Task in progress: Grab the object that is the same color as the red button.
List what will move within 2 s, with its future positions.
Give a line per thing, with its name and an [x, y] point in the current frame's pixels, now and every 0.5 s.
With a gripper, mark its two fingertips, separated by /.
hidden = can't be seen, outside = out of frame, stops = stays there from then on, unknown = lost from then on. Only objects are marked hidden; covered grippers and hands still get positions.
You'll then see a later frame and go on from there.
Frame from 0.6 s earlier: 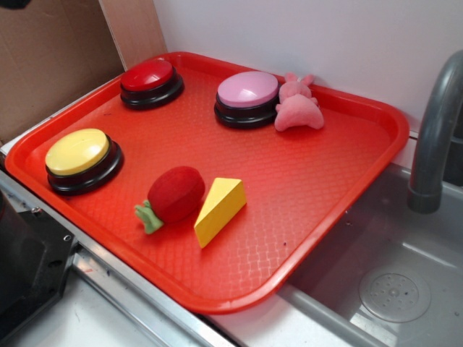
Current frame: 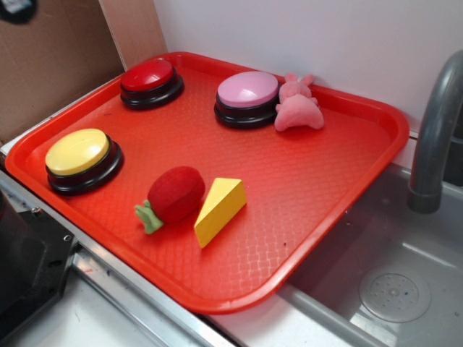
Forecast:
red plush strawberry: [173, 197] [173, 197] [173, 197] [164, 198] [158, 198]
robot's right gripper: [5, 8]/[36, 21] [137, 97]/[148, 120] [191, 174]/[196, 206] [199, 196]/[203, 223] [178, 159]/[187, 178]

